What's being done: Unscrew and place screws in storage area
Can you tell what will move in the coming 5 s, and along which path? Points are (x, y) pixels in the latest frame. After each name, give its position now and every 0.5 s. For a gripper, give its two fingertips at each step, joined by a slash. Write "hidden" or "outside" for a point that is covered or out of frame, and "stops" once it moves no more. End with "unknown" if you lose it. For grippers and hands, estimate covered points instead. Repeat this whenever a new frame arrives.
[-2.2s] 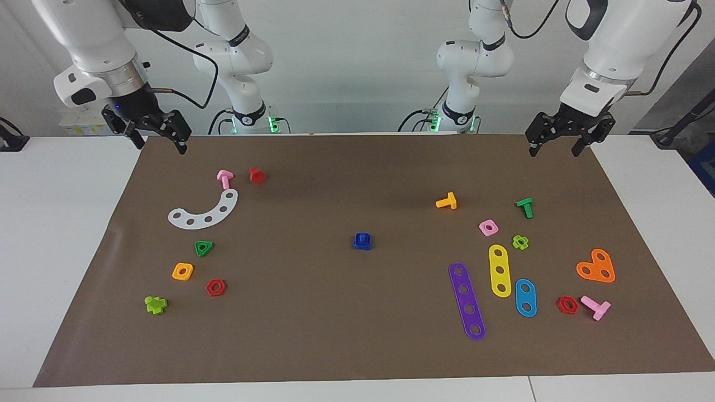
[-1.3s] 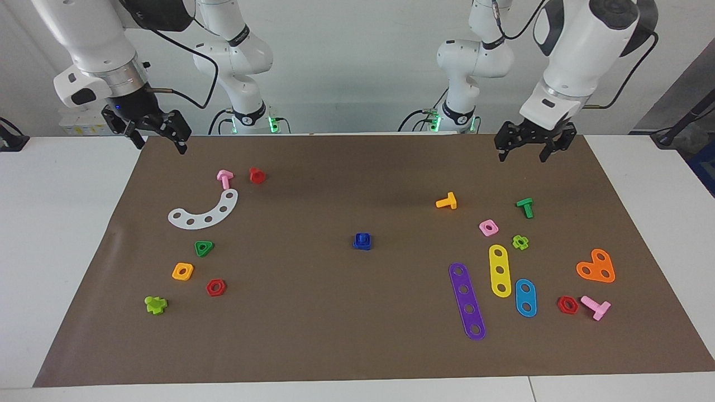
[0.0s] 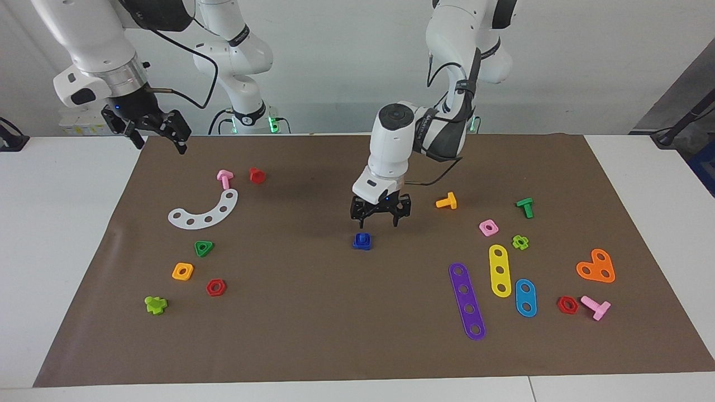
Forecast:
robot's left gripper: (361, 227)/(392, 225) (352, 236)/(382, 235) (351, 240)/(379, 240) (351, 242)/(377, 242) (348, 239)/(374, 240) (349, 239)/(371, 240) (351, 240)/(369, 240) (353, 240)/(369, 241) (353, 239)/(369, 240) (354, 238)/(369, 238) (355, 234)/(371, 234)

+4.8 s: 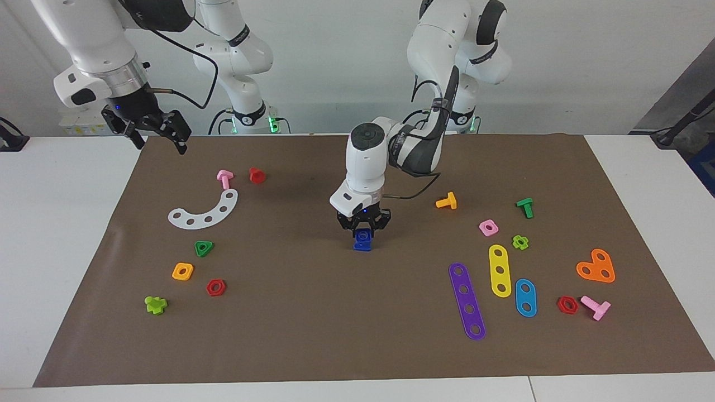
blue square nut: (363, 236) (386, 239) (433, 247) (444, 242) (449, 240) stops
blue triangular-head screw: (362, 243) (362, 243) (362, 243) (362, 243) (362, 243) (362, 243) (362, 243) (362, 243) (362, 244) (355, 244) (295, 243)
robot's left gripper: (354, 235)/(370, 235) (374, 239)/(390, 238) (430, 245)/(446, 247) (440, 236)/(455, 240) (446, 233)/(470, 239) (499, 210)/(534, 215) (548, 177)/(582, 179) (557, 163)/(594, 164) (552, 164)/(591, 165) (544, 154)/(584, 154) (537, 155)/(576, 155)
robot's right gripper: (142, 146)/(182, 151) (142, 147)/(181, 151) (146, 151)/(186, 155) (225, 193)/(265, 193) (291, 222)/(327, 223) (340, 238)/(372, 237) (353, 245)/(378, 244) (350, 243)/(370, 242) (353, 243)/(367, 242) (358, 243)/(365, 243) (283, 237)/(290, 238)

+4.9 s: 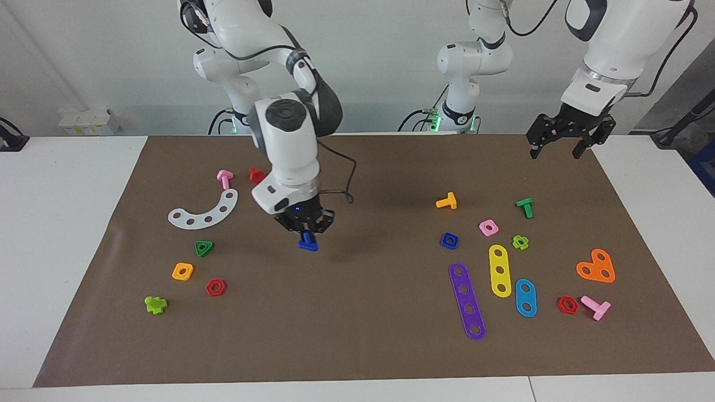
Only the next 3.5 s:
blue triangular-head screw: (307, 242) (236, 245) stops
robot's right gripper: (302, 239)/(309, 239) (231, 242)/(238, 241) (231, 242)/(238, 241) (217, 244)/(243, 244) (164, 194)/(203, 196) (143, 154)/(183, 157) stops

